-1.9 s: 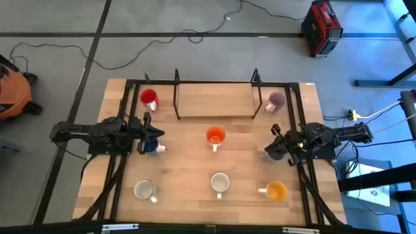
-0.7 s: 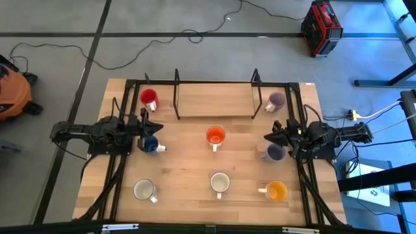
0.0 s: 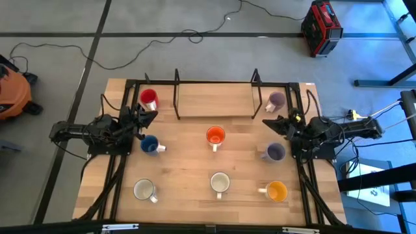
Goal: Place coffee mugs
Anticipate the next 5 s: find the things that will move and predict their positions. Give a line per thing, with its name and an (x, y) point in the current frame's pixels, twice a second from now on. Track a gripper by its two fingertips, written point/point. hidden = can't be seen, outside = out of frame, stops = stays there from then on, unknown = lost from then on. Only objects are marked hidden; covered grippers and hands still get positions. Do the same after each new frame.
white mug with orange interior: (216, 138) (216, 138) (216, 138) (216, 138) (216, 138) (216, 138) (216, 138) (217, 129) (229, 99) (243, 77) (242, 79)
robot's right gripper: (262, 122)/(262, 122) (236, 131)/(236, 131) (218, 129)/(219, 128) (221, 126)/(228, 120) (219, 131)/(226, 127) (220, 133)/(224, 130) (221, 132)/(222, 132) (224, 123)/(225, 123) (236, 89)/(236, 89) (250, 71)/(250, 71) (249, 72)/(249, 72)

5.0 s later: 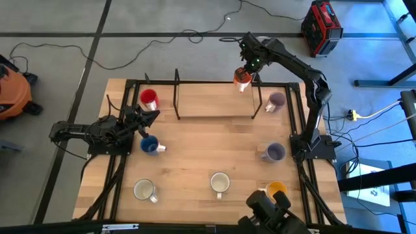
robot's left gripper: (160, 112)/(160, 112) (160, 112)/(160, 112) (160, 111)/(160, 112) (160, 111)/(160, 112) (160, 111)/(160, 112) (160, 111)/(160, 112) (160, 111)/(160, 112) (160, 112)/(160, 112) (162, 118)/(162, 118) (166, 117)/(166, 118) (185, 123)/(185, 123)
robot's right gripper: (249, 72)/(249, 72) (250, 79)/(250, 79) (250, 77)/(250, 77) (249, 78)/(250, 77) (248, 78)/(251, 76) (248, 78)/(251, 76) (246, 74)/(249, 72) (243, 74)/(250, 69) (242, 107)/(248, 98) (255, 135)/(261, 126) (273, 147)/(278, 140)

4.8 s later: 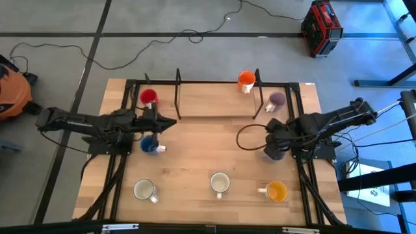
white mug with yellow interior: (275, 191) (275, 191) (275, 191) (277, 191) (276, 191) (265, 189) (253, 169) (241, 148) (236, 145) (234, 146) (232, 147)
robot's left gripper: (178, 122)/(178, 122) (191, 128)/(191, 129) (195, 135)/(195, 135) (195, 134)/(195, 135) (195, 137)/(195, 138) (191, 136)/(191, 137) (188, 133)/(188, 133) (188, 130)/(188, 130) stops
robot's right gripper: (270, 144)/(276, 136) (273, 166)/(275, 156) (284, 187)/(285, 176) (283, 188)/(288, 181) (284, 185)/(284, 185) (266, 177)/(266, 177) (248, 148)/(249, 148) (241, 136)/(241, 136) (237, 138)/(237, 138) (233, 137)/(233, 136) (232, 139)/(232, 137)

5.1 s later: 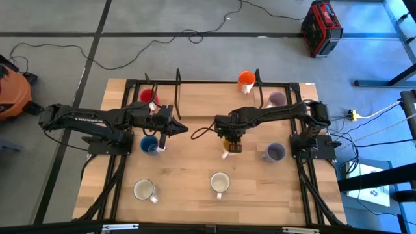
white mug with yellow interior: (231, 147) (231, 147) (231, 147) (231, 147) (231, 147) (234, 148) (233, 122) (232, 95) (231, 79) (230, 83) (231, 85)
robot's left gripper: (188, 130)/(188, 130) (188, 130)/(188, 130) (187, 132)/(187, 132) (184, 134)/(184, 135) (184, 134)/(184, 134) (183, 133)/(183, 133) (178, 128)/(178, 129) (178, 128)/(178, 129) (178, 124)/(178, 124) stops
robot's right gripper: (231, 139)/(231, 137) (225, 137)/(226, 130) (235, 141)/(238, 134) (235, 142)/(239, 137) (235, 142)/(240, 137) (238, 140)/(238, 140) (233, 119)/(233, 119) (234, 81)/(234, 81) (234, 67)/(234, 67) (232, 75)/(232, 75) (233, 76)/(233, 76)

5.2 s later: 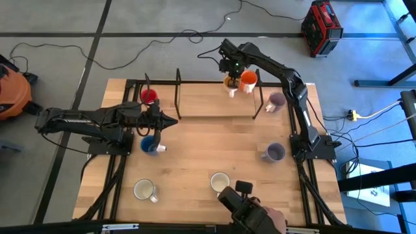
white mug with blue interior: (151, 146) (151, 146) (151, 146) (151, 146) (151, 146) (151, 146) (151, 146) (151, 146) (151, 146) (153, 147) (161, 148)
robot's left gripper: (178, 121)/(178, 122) (178, 122)/(178, 122) (178, 122)/(178, 122) (178, 122)/(178, 122) (178, 121)/(178, 122) (179, 119)/(179, 125) (172, 123)/(173, 130) (142, 132)/(146, 137) (140, 137)/(145, 141) (147, 141)/(150, 144) (160, 140)/(161, 140)
robot's right gripper: (234, 76)/(234, 76) (233, 77)/(234, 74) (232, 78)/(233, 73) (232, 74)/(233, 69) (226, 76)/(228, 72) (215, 113)/(215, 107) (230, 142)/(231, 136) (244, 161)/(245, 155) (245, 161)/(246, 155) (244, 156)/(245, 151) (243, 156)/(245, 150)

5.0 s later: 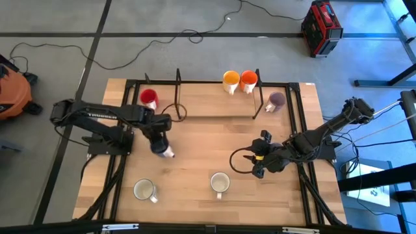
white mug with blue interior: (161, 148) (179, 145) (186, 149) (189, 149) (189, 148) (189, 148) (190, 148) (193, 138) (200, 122) (203, 105) (205, 97)
robot's left gripper: (160, 140)/(161, 140) (180, 134)/(180, 135) (189, 139)/(188, 139) (193, 138)/(193, 139) (195, 135)/(193, 140) (189, 134)/(189, 140) (191, 137)/(190, 140) (197, 135)/(197, 135) (204, 111)/(204, 111) (203, 94)/(203, 95) (203, 89)/(203, 89)
robot's right gripper: (243, 156)/(245, 150) (244, 157)/(245, 151) (244, 157)/(246, 151) (244, 156)/(246, 151) (244, 156)/(245, 150) (244, 156)/(246, 151) (244, 156)/(246, 150) (250, 158)/(251, 152) (256, 152)/(258, 146) (258, 147)/(260, 141) (258, 145)/(261, 139)

